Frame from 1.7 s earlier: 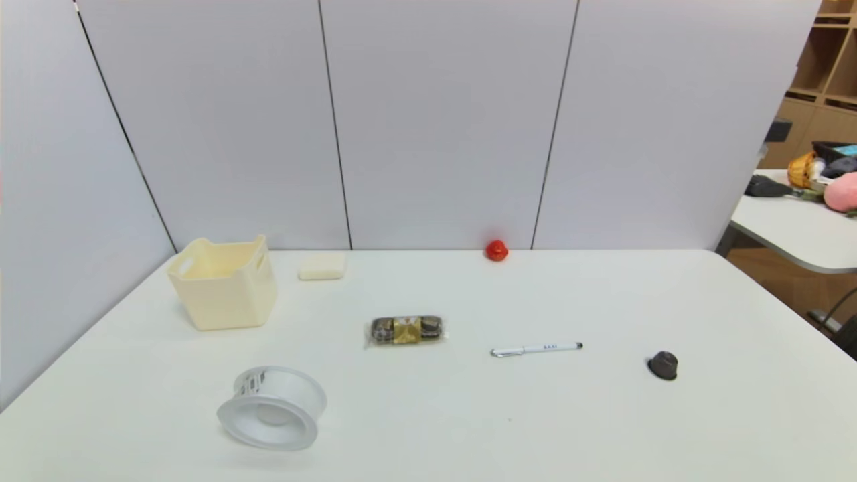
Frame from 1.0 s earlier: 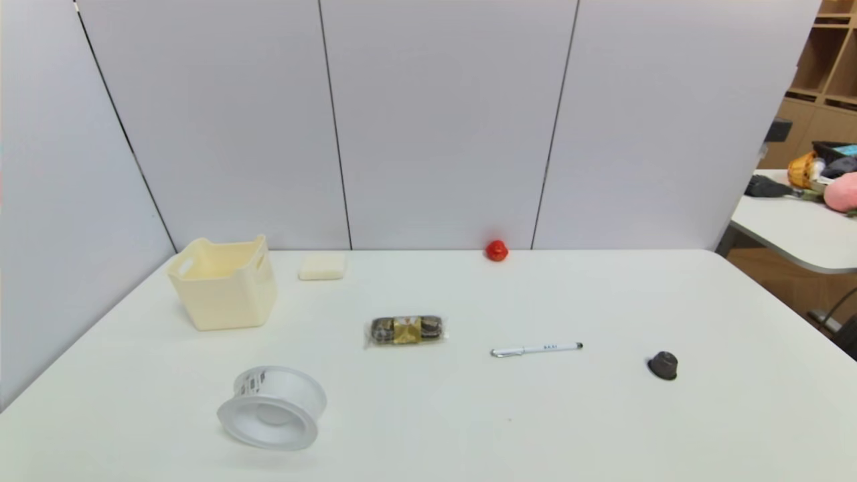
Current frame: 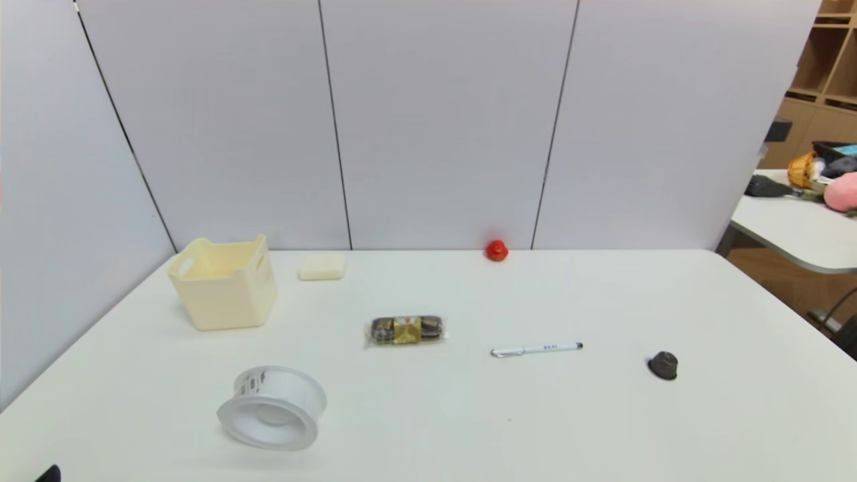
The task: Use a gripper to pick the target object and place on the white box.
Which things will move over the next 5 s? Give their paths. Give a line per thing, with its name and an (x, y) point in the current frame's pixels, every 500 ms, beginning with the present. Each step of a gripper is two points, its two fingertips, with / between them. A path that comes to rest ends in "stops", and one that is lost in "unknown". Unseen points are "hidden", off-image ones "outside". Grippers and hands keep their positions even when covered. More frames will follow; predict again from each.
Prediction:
robot's left gripper: outside/(39, 463) outside/(77, 334) (148, 252)/(186, 324) (234, 279)/(219, 367) (292, 306)/(269, 390) (297, 323)/(269, 406) (292, 346)/(261, 428) (295, 357)/(263, 437) (299, 368)/(267, 446) (295, 380)/(275, 429) (290, 386)/(279, 412)

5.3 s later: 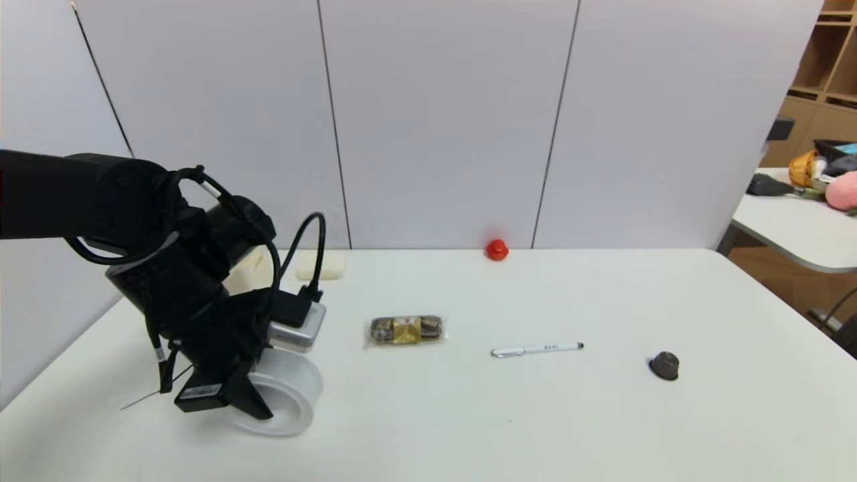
white round downlight: (272, 392) (251, 318) (226, 249) (211, 233) (207, 238) (215, 250) (222, 267) (229, 283) stops
robot's left gripper: (285, 378)/(274, 404) (265, 307)/(260, 330) (235, 242)/(237, 260) (214, 221)/(218, 238) (208, 229)/(212, 244) (219, 239)/(223, 253) (225, 246)/(228, 259) (224, 239)/(231, 268) (207, 209)/(219, 250) (156, 172)/(176, 229) (54, 219)/(90, 305)

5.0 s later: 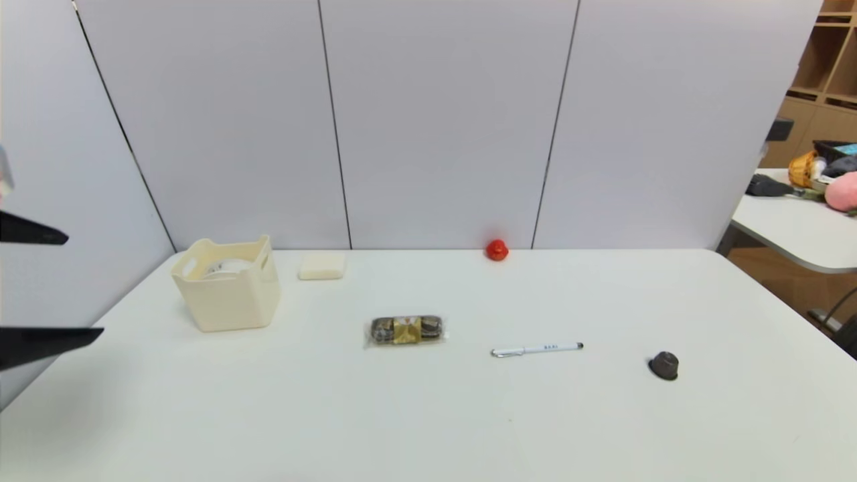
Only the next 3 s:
robot's left gripper: (54, 219)/(90, 305) outside/(67, 469) outside outside outside outside outside

